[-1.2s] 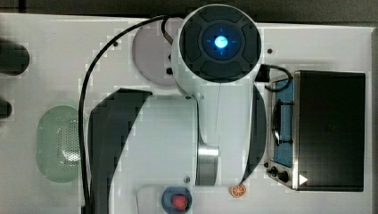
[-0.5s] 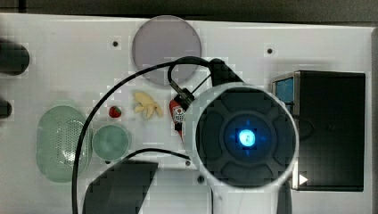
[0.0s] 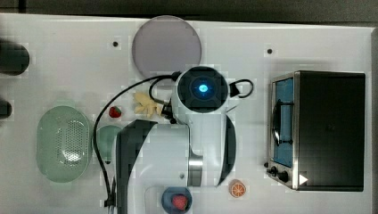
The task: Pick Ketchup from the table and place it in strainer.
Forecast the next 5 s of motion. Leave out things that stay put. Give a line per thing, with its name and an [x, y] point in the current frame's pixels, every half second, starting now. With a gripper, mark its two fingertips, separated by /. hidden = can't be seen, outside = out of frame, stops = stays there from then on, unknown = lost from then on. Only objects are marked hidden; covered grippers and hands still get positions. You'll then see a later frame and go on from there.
red ketchup bottle: hidden hidden [181, 121] [182, 121] [182, 122] [184, 121] [175, 118] [134, 125] [78, 147] [63, 144] [68, 142]
gripper: [207, 126]/[176, 116] [200, 124]/[171, 127] [199, 113]/[174, 118] [198, 121]/[174, 126] [193, 124]/[177, 127] [197, 128]/[181, 131] [194, 121]/[174, 125] [139, 126]/[116, 131] [88, 148]/[66, 150] [69, 151]/[47, 150] [78, 152]/[52, 149]

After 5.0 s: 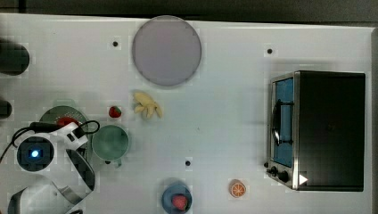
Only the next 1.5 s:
gripper: [76, 152]/[52, 149] [78, 146]/[48, 143] [95, 136]/[62, 126] [143, 120]/[111, 96]

